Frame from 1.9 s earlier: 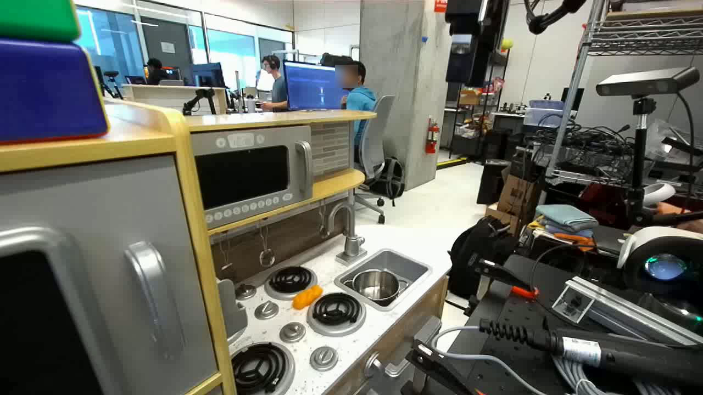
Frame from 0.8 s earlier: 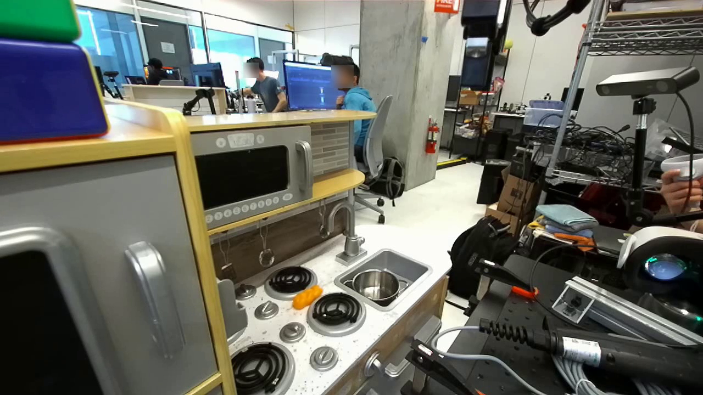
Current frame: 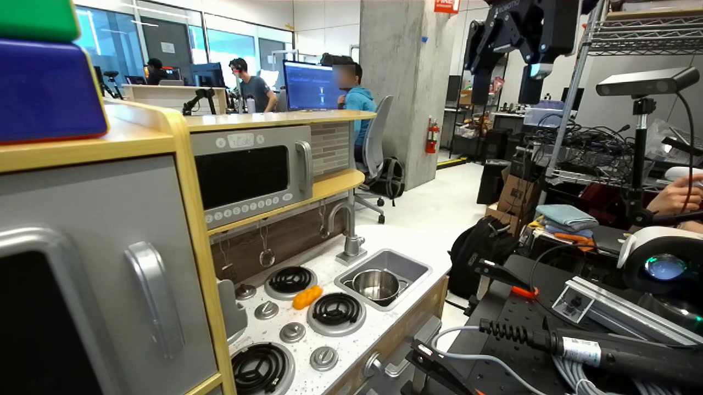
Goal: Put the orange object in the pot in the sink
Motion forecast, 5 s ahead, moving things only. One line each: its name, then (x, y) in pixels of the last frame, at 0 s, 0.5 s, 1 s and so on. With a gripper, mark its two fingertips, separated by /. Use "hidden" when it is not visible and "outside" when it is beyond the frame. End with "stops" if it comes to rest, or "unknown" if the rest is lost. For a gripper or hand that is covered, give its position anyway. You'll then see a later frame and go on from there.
gripper: (481, 104)/(526, 104) (474, 109)/(537, 109) (463, 115)/(527, 119) (441, 186)/(488, 200) (414, 216)/(444, 230) (411, 216)/(440, 230) (396, 239)/(416, 260) (366, 246)/(375, 272) (343, 260)/(345, 286) (337, 263)/(338, 289) (332, 266)/(330, 293)

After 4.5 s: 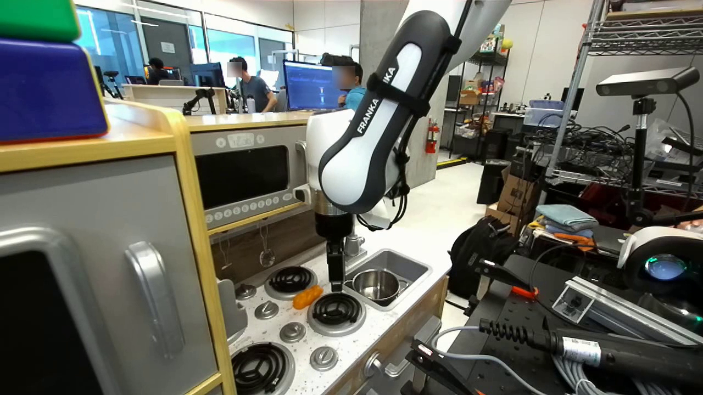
orange toy food: (308, 296) (308, 296) (308, 296) (308, 296) (310, 294) (312, 293) (335, 285) (358, 268) (377, 271) (379, 284) (378, 289)
gripper: (337, 264)/(338, 289) (332, 265)/(331, 292) (322, 275)/(319, 302) (308, 282)/(305, 305) (304, 291)/(302, 304) (303, 289)/(300, 301) (324, 286)/(323, 297) (351, 262)/(348, 271) (373, 271)/(368, 279) (377, 284)/(371, 291) (376, 290)/(370, 298)

